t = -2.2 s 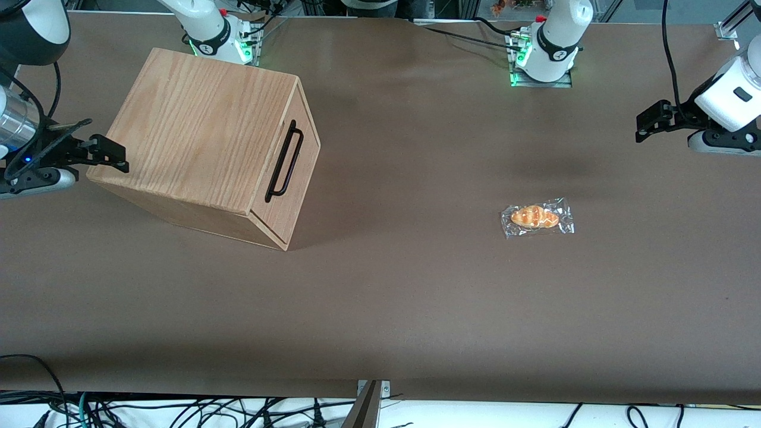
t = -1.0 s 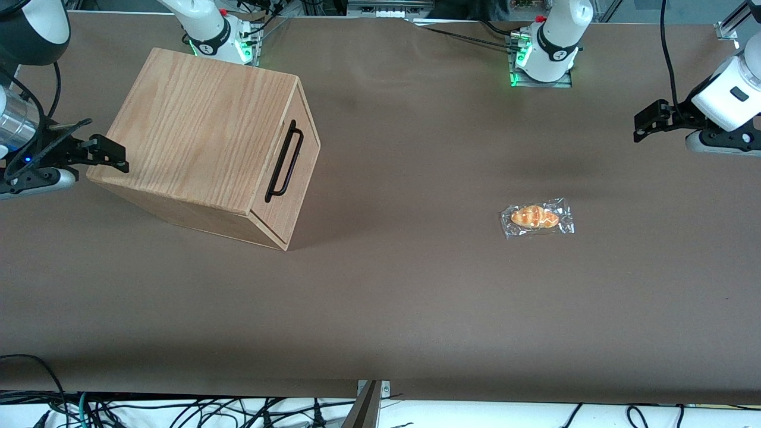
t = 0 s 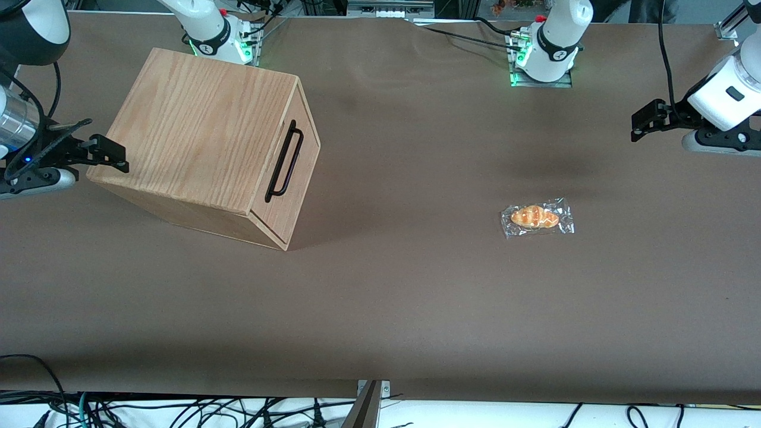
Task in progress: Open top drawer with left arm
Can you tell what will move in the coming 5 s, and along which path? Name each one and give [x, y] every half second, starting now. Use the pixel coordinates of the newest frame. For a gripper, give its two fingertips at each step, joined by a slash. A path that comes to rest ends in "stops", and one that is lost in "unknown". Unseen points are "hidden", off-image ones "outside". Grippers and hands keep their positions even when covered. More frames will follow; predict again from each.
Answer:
gripper: [635, 137]/[684, 141] [608, 141]/[650, 147] [498, 156]/[530, 166] [383, 162]/[417, 170] [324, 148]/[359, 156] [292, 142]/[327, 150] [287, 140]/[321, 148] [288, 142]/[322, 150] [291, 147]/[325, 156] [293, 148]/[327, 158] [296, 150]/[329, 161]

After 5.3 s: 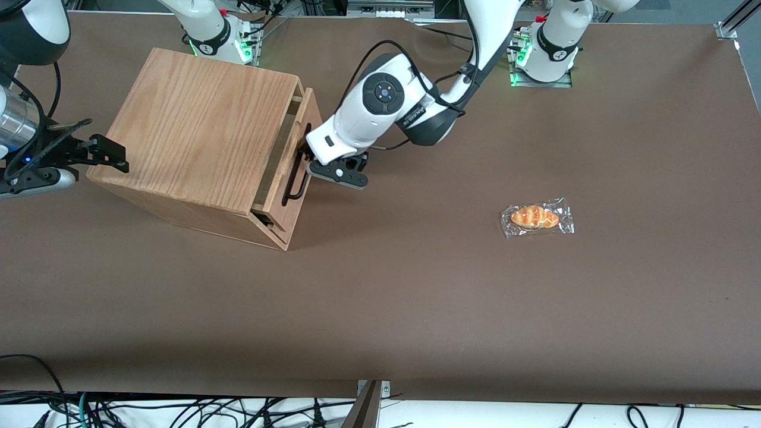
wooden top drawer with black handle: [238, 153] [257, 157] [270, 160] [276, 161] [282, 162] stops
gripper: [307, 157]/[341, 168] [326, 169]/[360, 179] [337, 173]/[370, 183] [344, 175]/[378, 185] [348, 177]/[382, 187] [350, 178]/[384, 187] [355, 177]/[389, 185] [401, 198]/[436, 202] [490, 228]/[525, 227] [565, 240]/[602, 244] [619, 183]/[664, 192]

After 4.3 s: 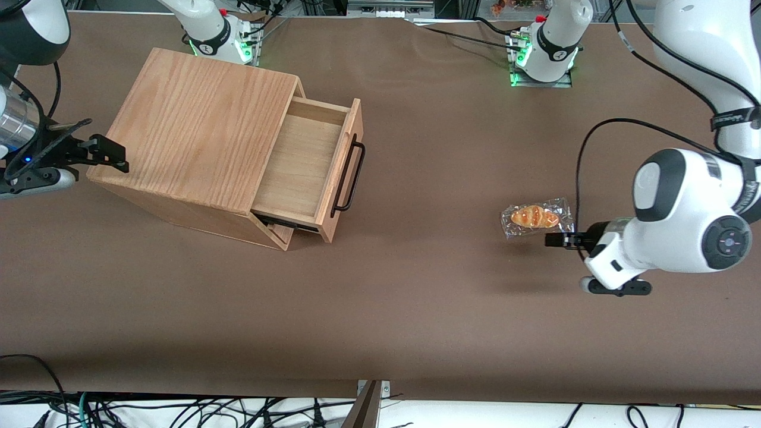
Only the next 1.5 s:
gripper: [546, 241]/[582, 242] [601, 208]/[643, 217] [640, 141]/[690, 151] [638, 158]/[689, 167]

